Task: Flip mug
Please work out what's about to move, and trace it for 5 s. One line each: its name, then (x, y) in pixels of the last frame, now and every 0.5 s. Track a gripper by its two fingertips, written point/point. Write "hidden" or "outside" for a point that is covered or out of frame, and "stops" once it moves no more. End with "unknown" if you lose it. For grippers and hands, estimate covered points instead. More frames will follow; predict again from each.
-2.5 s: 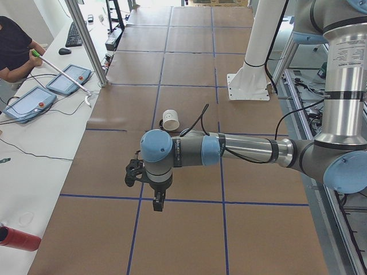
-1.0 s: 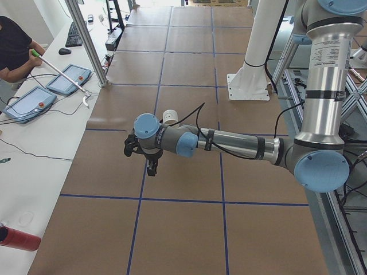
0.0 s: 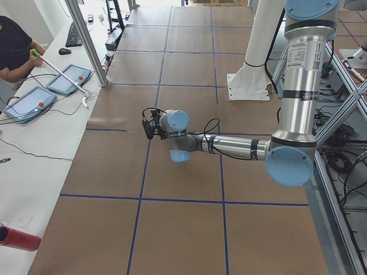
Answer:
white mug with black handle: (170, 120) (170, 120) (170, 120) (170, 120) (170, 120) (169, 120) (169, 120) (168, 119) (165, 114) (163, 106) (164, 95)
robot's left gripper: (158, 134)/(153, 118) (160, 124)/(156, 109) (165, 122)/(161, 108) (170, 125)/(166, 111) (177, 125)/(173, 112) (174, 124)/(172, 111) (168, 123)/(166, 109) (165, 119)/(164, 109) (164, 113)/(164, 112) (162, 104)/(162, 103) (156, 88)/(156, 87)

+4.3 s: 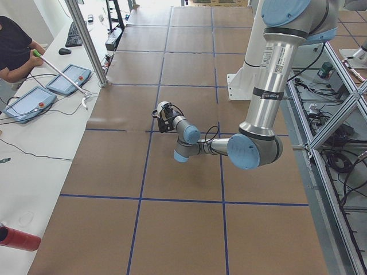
white mug with black handle: (163, 111) (162, 98) (166, 87) (170, 78) (172, 79) (174, 80) (173, 79) (174, 80) stops
robot's left gripper: (163, 107)/(163, 106) (159, 95)/(159, 94) (156, 79)/(155, 79) (167, 76)/(166, 76) (170, 78)/(170, 77) (171, 77)/(171, 76) (170, 76)/(170, 76) (173, 77)/(172, 76) (174, 77)/(173, 75) (169, 71)/(167, 64) (151, 77)/(152, 68)

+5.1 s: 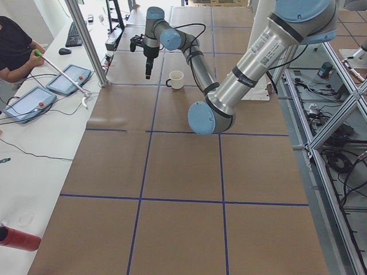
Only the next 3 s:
robot's left gripper: (149, 79)/(150, 69) (131, 115)/(139, 102) (141, 171)/(151, 153) (150, 184)/(160, 165) (154, 188)/(162, 168) (155, 195)/(163, 175) (154, 205)/(161, 184)

